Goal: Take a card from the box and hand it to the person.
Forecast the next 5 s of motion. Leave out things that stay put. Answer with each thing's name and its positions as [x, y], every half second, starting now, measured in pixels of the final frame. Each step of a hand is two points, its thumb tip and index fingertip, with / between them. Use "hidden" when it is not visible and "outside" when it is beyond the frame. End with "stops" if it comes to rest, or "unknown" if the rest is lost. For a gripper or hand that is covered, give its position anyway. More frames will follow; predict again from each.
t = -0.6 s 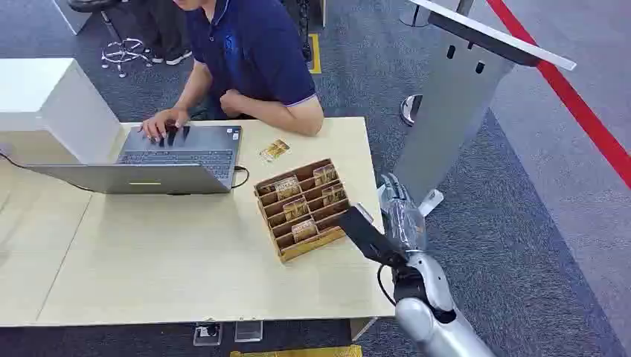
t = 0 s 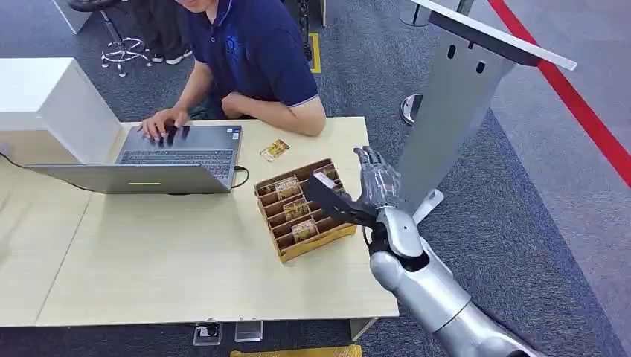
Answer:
small yellow printed card: [334, 194] [334, 194] [334, 194] [334, 194] [334, 194] [334, 194] [334, 194] [334, 200] [333, 198] [324, 170] [308, 130]
five-fingered robot hand: [338, 193] [334, 195] [330, 197] [329, 200] [329, 203] [330, 204] [332, 203] [332, 204] [330, 201] [320, 173] [307, 133]
human hand on the right: [226, 102]/[230, 113] [226, 102]/[230, 113] [227, 102]/[231, 113] [227, 102]/[231, 113] [227, 102]/[231, 113] [227, 102]/[231, 113] [227, 102]/[231, 113] [226, 102]/[230, 113] [216, 92]/[220, 102] [242, 93]/[244, 100] [300, 118]/[298, 126]

